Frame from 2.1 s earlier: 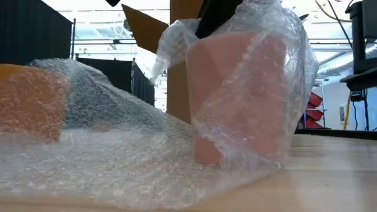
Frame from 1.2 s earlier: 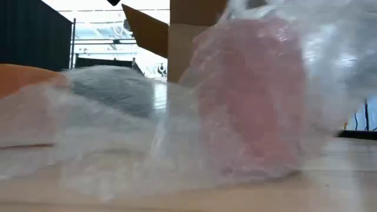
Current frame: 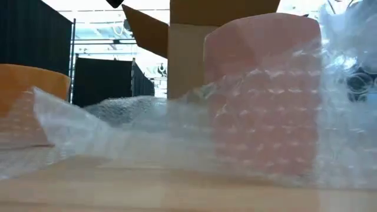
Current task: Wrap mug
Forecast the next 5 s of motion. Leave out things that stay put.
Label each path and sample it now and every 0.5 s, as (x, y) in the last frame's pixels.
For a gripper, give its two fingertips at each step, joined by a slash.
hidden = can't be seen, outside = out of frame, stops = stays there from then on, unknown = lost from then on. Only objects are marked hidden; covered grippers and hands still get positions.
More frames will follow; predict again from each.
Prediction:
pink mug: (263, 95) (263, 95) (263, 95) (266, 95) (266, 95) (266, 95) (275, 96) (293, 101) (297, 102) (297, 102) (295, 93)
bubble wrap sheet: (221, 127) (224, 124) (224, 124) (215, 121) (203, 147) (203, 150) (201, 135) (196, 149) (194, 156) stops
left gripper: (115, 8)/(114, 6) (132, 31)/(128, 28) (171, 67)/(167, 64) (167, 110)/(161, 108) (178, 105)/(172, 104) (187, 107)/(183, 105) (188, 144)/(182, 142) (190, 150)/(185, 149) (197, 124)/(192, 122) (199, 122)/(195, 120) (203, 120)/(198, 119)
right gripper: outside outside (321, 35)/(331, 32) outside outside outside outside outside (313, 39)/(320, 39) (303, 76)/(314, 74) (293, 78)/(304, 77)

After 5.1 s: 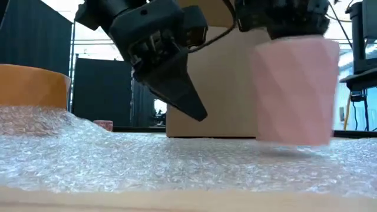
pink mug: (295, 91) (287, 97) (280, 102) (273, 108) stops
bubble wrap sheet: (194, 159) (194, 160) (194, 161) (194, 162) (194, 163) (194, 163) (196, 163) (202, 158) (210, 152) (216, 149) (221, 146)
right gripper: (292, 77)/(302, 75) (316, 78)/(326, 76) (341, 79)/(350, 76) (365, 79)/(374, 77) outside outside outside (327, 104)/(332, 102) (299, 87)/(307, 86) (278, 79)/(285, 80) (260, 72)/(267, 74)

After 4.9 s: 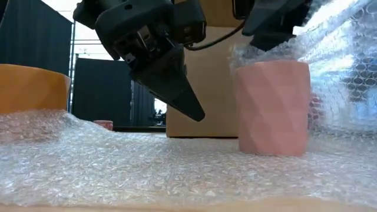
pink mug: (273, 108) (273, 108) (273, 108) (273, 108) (273, 108) (274, 107) (274, 107) (274, 107) (274, 107) (276, 104) (280, 98)
bubble wrap sheet: (221, 146) (222, 144) (224, 141) (224, 143) (224, 144) (224, 143) (224, 143) (224, 145) (222, 148) (218, 147) (209, 138)
left gripper: (201, 120)/(197, 118) (202, 118)/(197, 117) (203, 116)/(198, 115) (200, 120)/(195, 119) (200, 121)/(195, 120) (200, 121)/(195, 120) (200, 121)/(195, 120) (200, 121)/(195, 120) (199, 122)/(194, 120) (197, 123)/(193, 121) (194, 127)/(190, 125)
right gripper: (260, 74)/(267, 75) (257, 65)/(264, 67) (253, 56)/(260, 58) (253, 60)/(260, 62) (264, 72)/(271, 73) (271, 88)/(279, 88) (258, 71)/(265, 72) (254, 67)/(262, 68) (261, 80)/(270, 81) (266, 87)/(275, 87) (268, 82)/(277, 82)

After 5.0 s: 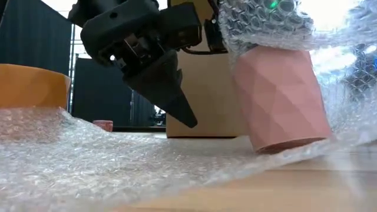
pink mug: (280, 98) (288, 100) (295, 102) (297, 103) (299, 103) (301, 104) (299, 103) (298, 101) (302, 101) (313, 105) (323, 107)
bubble wrap sheet: (209, 138) (214, 143) (218, 148) (218, 150) (218, 151) (218, 152) (218, 152) (220, 152) (224, 155) (225, 159) (228, 160)
left gripper: (194, 127)/(190, 125) (201, 99)/(197, 100) (209, 72)/(204, 74) (228, 66)/(223, 69) (247, 59)/(242, 65) (266, 53)/(260, 60) (265, 55)/(259, 61) (263, 58)/(257, 64) (259, 69)/(253, 73) (257, 76)/(251, 81) (251, 74)/(247, 79)
right gripper: (268, 82)/(277, 82) (274, 81)/(283, 81) (280, 79)/(289, 79) (286, 76)/(295, 76) (292, 72)/(300, 72) (297, 68)/(306, 68) (286, 37)/(294, 36) (280, 36)/(289, 35) (283, 68)/(292, 68) (296, 84)/(304, 84) (313, 88)/(322, 88)

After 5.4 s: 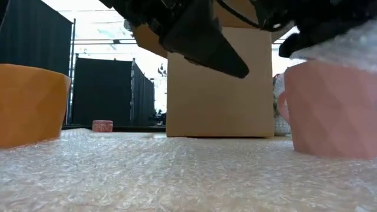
pink mug: (331, 108) (331, 107) (331, 106) (331, 106) (331, 106) (331, 106) (337, 106) stops
left gripper: (247, 72)/(243, 77) (248, 67)/(243, 73) (252, 56)/(248, 63) (271, 50)/(267, 58) (298, 51)/(292, 58) (312, 54)/(306, 62) stops
right gripper: (327, 91)/(336, 91) (329, 83)/(339, 83) (332, 77)/(342, 77) (335, 77)/(346, 77) (339, 78)/(350, 78) (348, 79)/(358, 79) (355, 65)/(366, 65) (358, 55)/(368, 55) (355, 53)/(365, 54) (351, 54)/(361, 55) (347, 59)/(358, 61)

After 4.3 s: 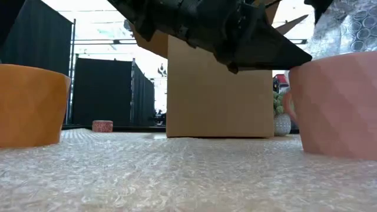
left gripper: (312, 57)/(306, 65) (312, 57)/(306, 65) (312, 57)/(307, 65) (313, 57)/(307, 65) (304, 63)/(299, 71) (236, 81)/(232, 85) (151, 89)/(146, 88) (136, 126)/(129, 124) (132, 130)/(125, 128) (136, 113)/(130, 110) (149, 97)/(144, 96)
right gripper: (355, 52)/(365, 53) (345, 58)/(355, 59) (350, 62)/(361, 63) (356, 77)/(366, 77) (348, 97)/(359, 97) (350, 109)/(361, 109) stops

